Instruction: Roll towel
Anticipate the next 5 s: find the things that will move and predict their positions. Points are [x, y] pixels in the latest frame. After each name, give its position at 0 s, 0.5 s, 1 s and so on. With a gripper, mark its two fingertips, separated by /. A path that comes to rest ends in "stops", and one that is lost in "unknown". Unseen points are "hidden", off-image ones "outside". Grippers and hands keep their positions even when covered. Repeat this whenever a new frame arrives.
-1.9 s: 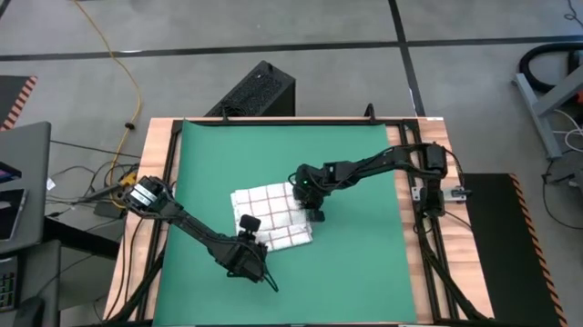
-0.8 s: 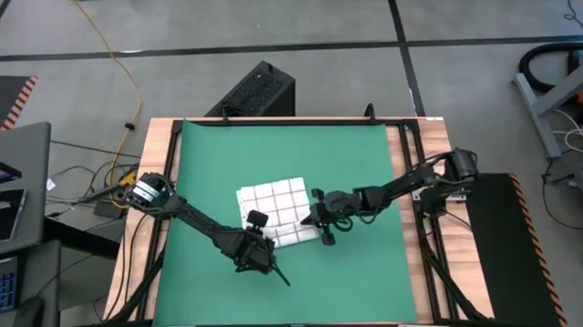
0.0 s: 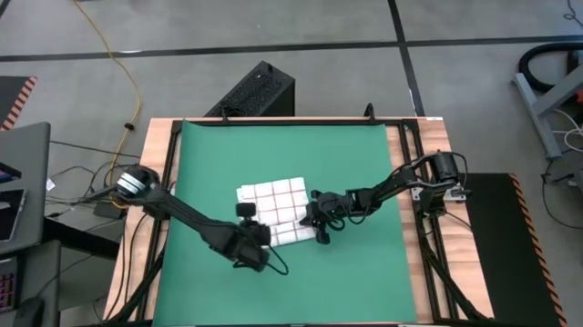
white checkered towel: [276, 213] [276, 213] [276, 213] [276, 213] [277, 214] [277, 215] [277, 216] [277, 217] [277, 220] [276, 224] [275, 228]
robot's left gripper: [261, 226]/[261, 226] [256, 244]/[256, 244] [253, 235]/[253, 235] [250, 234]/[250, 234] [251, 238]/[251, 238] [249, 243]/[249, 243] [249, 242]/[249, 242] [249, 242]/[249, 242] [249, 242]/[249, 242] [252, 249]/[252, 249] [254, 264]/[254, 264]
robot's right gripper: [303, 225]/[303, 224] [303, 225]/[303, 224] [303, 225]/[303, 224] [302, 225]/[302, 224] [302, 225]/[302, 224] [305, 220]/[305, 219] [320, 249]/[312, 239] [314, 242]/[305, 229] [313, 229]/[310, 219] [314, 235]/[314, 233] [312, 245]/[312, 244]

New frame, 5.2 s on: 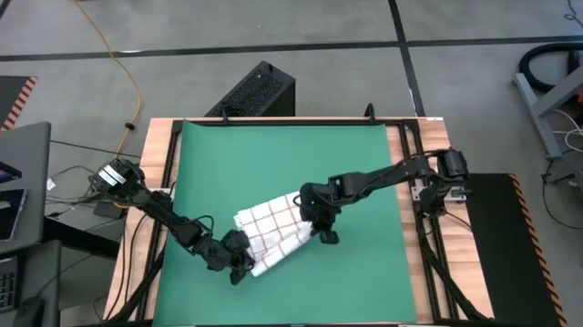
white checkered towel: [275, 230] [270, 229] [269, 233] [269, 233] [269, 233] [269, 233] [267, 235] [266, 238] stops
robot's left gripper: [254, 265]/[254, 265] [254, 266]/[254, 266] [259, 269]/[259, 269] [271, 241]/[271, 241] [280, 235]/[280, 235] [283, 242]/[283, 242] [284, 251]/[284, 251] [284, 253]/[284, 253] [284, 254]/[284, 254] [283, 256]/[283, 256] [284, 246]/[284, 246]
robot's right gripper: [312, 234]/[312, 233] [308, 226]/[308, 225] [307, 228]/[307, 228] [307, 231]/[307, 231] [307, 231]/[307, 230] [307, 231]/[307, 230] [303, 230]/[302, 229] [299, 218]/[299, 217] [292, 218]/[292, 218] stops

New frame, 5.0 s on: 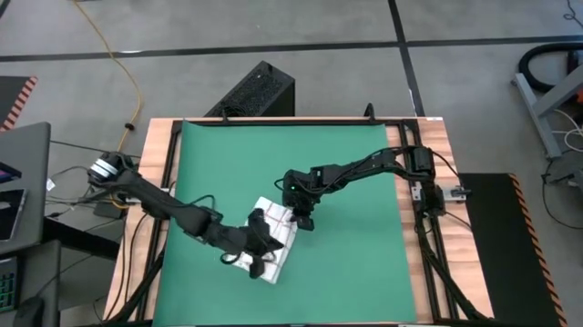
robot's left gripper: [284, 246]/[284, 246] [291, 255]/[291, 255] [279, 257]/[279, 257] [274, 259]/[274, 259] [273, 266]/[273, 266] [269, 265]/[269, 265] [269, 265]/[269, 265] [270, 265]/[270, 265] [270, 265]/[270, 265] [270, 265]/[270, 265] [276, 268]/[276, 268]
robot's right gripper: [293, 221]/[293, 220] [293, 222]/[293, 221] [293, 222]/[293, 221] [291, 220]/[291, 218] [291, 218]/[290, 211] [291, 224]/[288, 218] [288, 224]/[286, 219] [287, 220]/[286, 215] [281, 213]/[280, 208] [283, 229]/[282, 226] [282, 231]/[281, 227]

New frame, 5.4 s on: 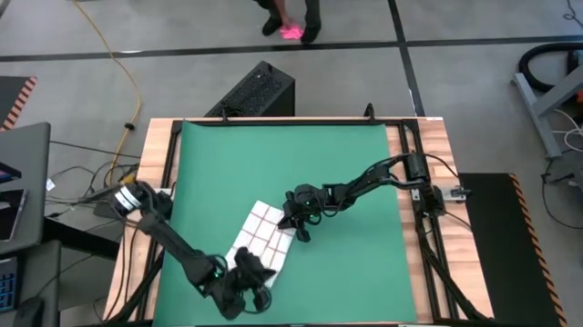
white checkered towel: [261, 243] [262, 246] [264, 250] [266, 255] [269, 256] [267, 238] [269, 230] stops
robot's left gripper: [277, 271]/[277, 271] [275, 282]/[275, 282] [270, 292]/[270, 292] [269, 301]/[269, 301] [266, 297]/[266, 297] [250, 264]/[250, 264] [252, 243]/[252, 243] [254, 248]/[254, 248] [251, 243]/[251, 243] stops
robot's right gripper: [283, 231]/[282, 228] [283, 231]/[282, 228] [280, 224]/[279, 221] [267, 223]/[267, 221] [282, 220]/[282, 219] [293, 205]/[293, 205] [294, 197]/[294, 197] [293, 205]/[293, 204] [300, 198]/[299, 197] [326, 236]/[319, 231] [308, 242]/[297, 233]

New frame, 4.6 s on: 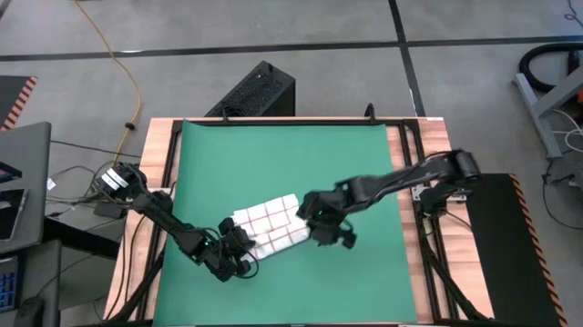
white checkered towel: [271, 228] [271, 228] [271, 228] [278, 223] [289, 213] [290, 212] stops
robot's left gripper: [251, 243]/[251, 243] [250, 243]/[250, 243] [250, 243]/[250, 243] [255, 236]/[255, 236] [267, 223]/[267, 223] [272, 222]/[272, 222] stops
robot's right gripper: [319, 244]/[309, 237] [308, 239]/[298, 231] [309, 232]/[301, 223] [309, 208]/[303, 199] [352, 202]/[349, 194] [399, 170]/[399, 163] [367, 200]/[365, 192] [335, 212]/[333, 206] [328, 232]/[319, 217] [325, 230]/[317, 216] [323, 220]/[322, 213]

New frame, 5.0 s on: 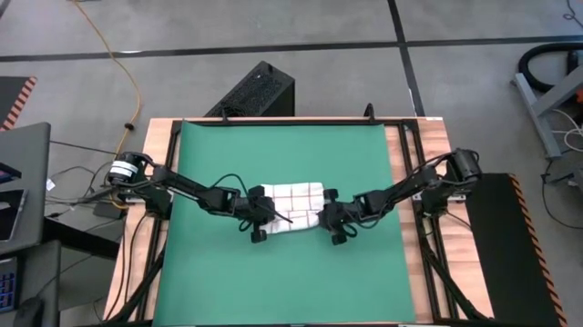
white checkered towel: [291, 208] [295, 213] [298, 217] [301, 216] [304, 214] [305, 209] [306, 204] stops
robot's left gripper: [274, 219]/[274, 219] [277, 228]/[277, 228] [278, 231]/[278, 231] [278, 235]/[278, 235] [280, 238]/[280, 238] [280, 239]/[280, 239] [295, 218]/[295, 218] [294, 212]/[294, 212] [290, 218]/[290, 218] stops
robot's right gripper: [323, 220]/[322, 213] [328, 224]/[328, 220] [327, 225]/[327, 222] [328, 220]/[329, 219] [327, 214]/[328, 213] [332, 209]/[334, 208] [332, 208]/[333, 207] [332, 208]/[333, 207] [331, 208]/[333, 207] [336, 200]/[340, 194] [328, 208]/[328, 204]

